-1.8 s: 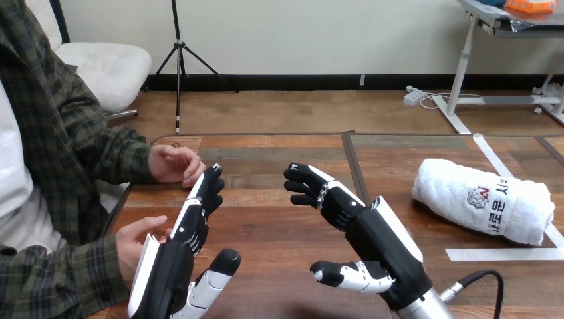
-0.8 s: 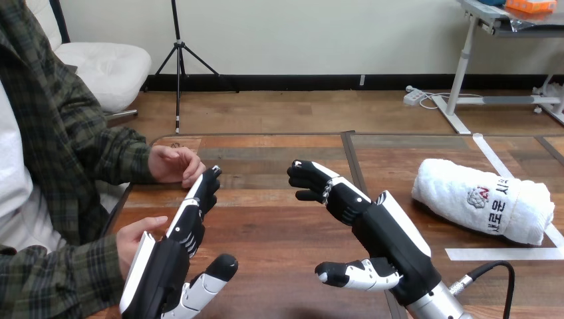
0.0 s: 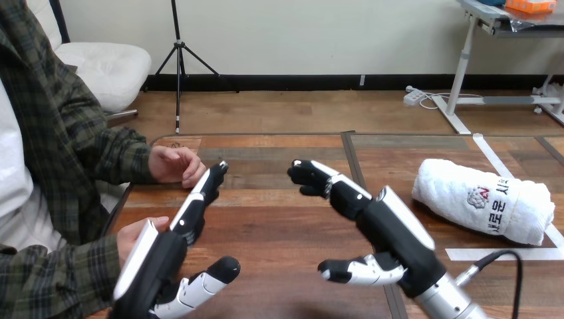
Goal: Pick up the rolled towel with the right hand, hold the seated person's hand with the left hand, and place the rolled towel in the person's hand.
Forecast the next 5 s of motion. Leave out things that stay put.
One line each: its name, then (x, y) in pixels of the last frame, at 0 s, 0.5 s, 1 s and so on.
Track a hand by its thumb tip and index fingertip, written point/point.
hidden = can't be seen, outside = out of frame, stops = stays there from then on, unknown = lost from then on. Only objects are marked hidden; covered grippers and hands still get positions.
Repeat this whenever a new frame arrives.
left robot hand: (235, 262)/(225, 163) (233, 259)/(222, 152) (234, 256)/(220, 145) (242, 257)/(228, 145) (248, 258)/(235, 147) (250, 260)/(237, 149) (252, 263)/(238, 153) (250, 265)/(238, 157) (247, 267)/(237, 158) (245, 268)/(236, 158) (243, 268)/(234, 157)
right robot hand: (320, 269)/(292, 164) (333, 256)/(305, 150) (344, 241)/(320, 134) (355, 222)/(338, 119) (372, 198)/(362, 102) (388, 178)/(381, 85) (400, 164)/(394, 71) (408, 162)/(406, 70) (417, 175)/(420, 89) (428, 188)/(434, 109) (441, 200)/(448, 126)

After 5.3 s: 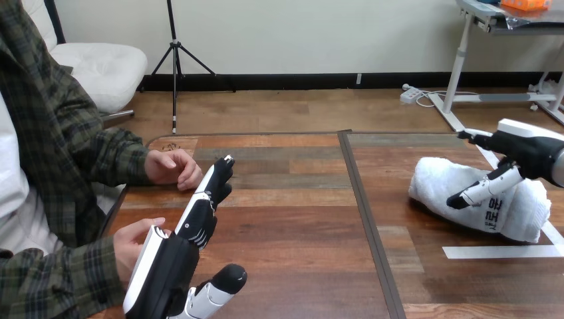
rolled white towel: (481, 201) (481, 201) (483, 199) (482, 199) (475, 198) (460, 196) (450, 197) (447, 203) (448, 217) (448, 224) (443, 226)
left robot hand: (241, 269)/(231, 156) (236, 268)/(228, 155) (234, 273)/(225, 157) (234, 277)/(224, 156) (234, 277)/(225, 154) (234, 279)/(225, 155) (234, 280)/(225, 156) (235, 280)/(226, 156) stops
right robot hand: (448, 203)/(457, 134) (453, 209)/(464, 142) (461, 211)/(473, 145) (461, 217)/(474, 150) (451, 224)/(462, 156) (435, 221)/(446, 157) (421, 217)/(434, 158) (416, 215)/(429, 161) (419, 224)/(423, 180) (416, 228)/(422, 187) (410, 230)/(418, 190)

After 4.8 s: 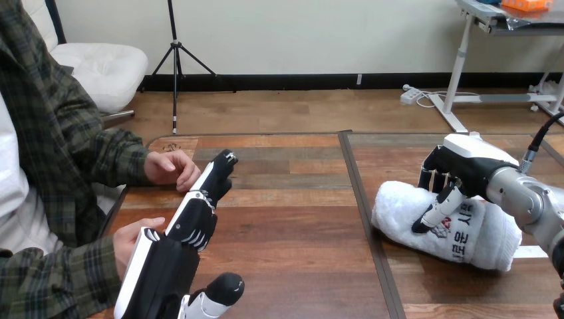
rolled white towel: (446, 225) (439, 227) (436, 228) (435, 226) (432, 224) (430, 224) (428, 224) (425, 221) (421, 215) (418, 222) (413, 224)
left robot hand: (238, 278)/(233, 153) (237, 277)/(234, 153) (234, 278)/(231, 158) (234, 277)/(232, 157) (235, 276)/(232, 155) (235, 275)/(232, 155) (231, 271)/(228, 152) (234, 266)/(229, 146) (235, 262)/(231, 141) (236, 259)/(233, 139) (237, 257)/(235, 137)
right robot hand: (412, 229)/(420, 189) (406, 231)/(413, 191) (404, 230)/(411, 192) (403, 229)/(407, 190) (394, 225)/(406, 188) (389, 224)/(405, 188) (387, 225)/(403, 187) (386, 228)/(399, 186) (389, 231)/(388, 185) (384, 236)/(385, 191) (379, 239)/(381, 194)

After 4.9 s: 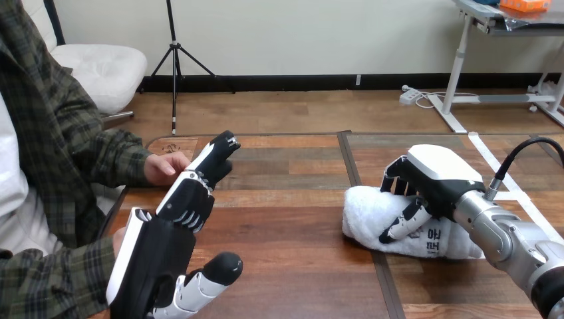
rolled white towel: (413, 224) (410, 227) (403, 231) (395, 235) (386, 239) (380, 233) (380, 220) (381, 209) (383, 201) (379, 204) (378, 213)
left robot hand: (237, 257)/(234, 137) (239, 256)/(235, 137) (240, 255)/(236, 137) (238, 254)/(231, 137) (236, 254)/(228, 136) (237, 254)/(228, 138) (237, 254)/(228, 140) (235, 255)/(226, 142) (234, 257)/(223, 146) (242, 266)/(220, 157) (243, 292)/(212, 168)
right robot hand: (380, 239)/(382, 194) (375, 242)/(378, 196) (370, 246)/(373, 200) (361, 252)/(364, 204) (352, 256)/(354, 206) (345, 249)/(351, 199) (345, 236)/(352, 185) (346, 223)/(356, 171) (346, 213)/(361, 160) (343, 216)/(358, 162) (343, 224)/(357, 170)

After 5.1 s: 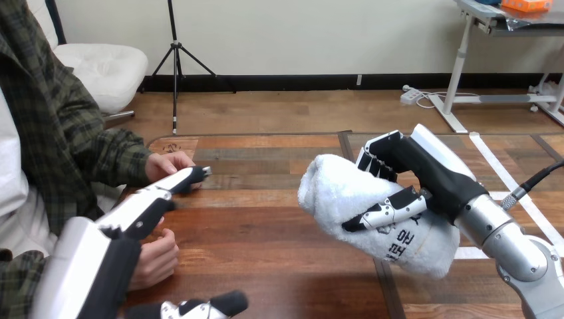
rolled white towel: (378, 215) (377, 217) (369, 217) (367, 216) (361, 212) (361, 211) (364, 211) (367, 208) (374, 204) stops
left robot hand: (243, 298)/(210, 170) (210, 303)/(175, 176) (172, 302)/(136, 182) (148, 300)/(114, 186) (133, 299)/(103, 189) (120, 303)/(96, 196) (117, 309)/(99, 208) (110, 314)/(100, 216) (98, 317)/(101, 228) (88, 318)/(100, 238) (81, 318)/(97, 251)
right robot hand: (343, 226)/(357, 172) (341, 228)/(356, 174) (335, 228)/(349, 174) (331, 228)/(345, 173) (328, 227)/(340, 169) (328, 229)/(340, 167) (331, 230)/(342, 165) (334, 228)/(346, 161) (340, 225)/(352, 157) stops

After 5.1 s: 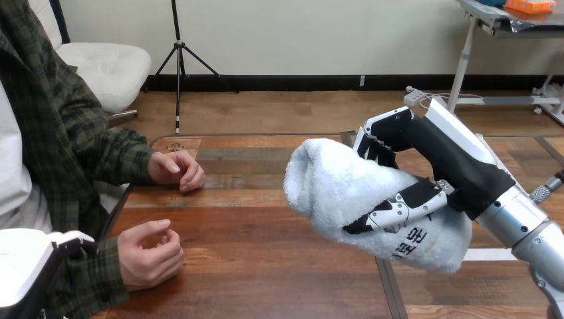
rolled white towel: (376, 204) (382, 200) (385, 201) (389, 201) (390, 201) (392, 203) (393, 204) stops
left robot hand: (79, 318)/(97, 254) (79, 318)/(100, 264) (79, 318)/(96, 275) (82, 318)/(98, 272) (85, 318)/(100, 256) (84, 318)/(93, 241) (84, 318)/(86, 226) (92, 317)/(78, 217) (100, 312)/(78, 212) (105, 301)/(85, 204) (107, 291)/(96, 201)
right robot hand: (343, 228)/(354, 158) (349, 224)/(362, 152) (352, 226)/(364, 151) (359, 226)/(369, 149) (360, 228)/(370, 148) (363, 230)/(371, 149) (365, 233)/(373, 150) (365, 234)/(373, 151) (365, 237)/(371, 152) stops
human hand on the left: (170, 223)/(168, 232) (169, 223)/(168, 232) (170, 224)/(168, 232) (169, 223)/(168, 232) (169, 223)/(168, 232) (170, 226)/(169, 234) (172, 229)/(170, 236) (175, 230)/(173, 237) (178, 222)/(177, 228) (177, 210)/(178, 215) (178, 195)/(179, 199)

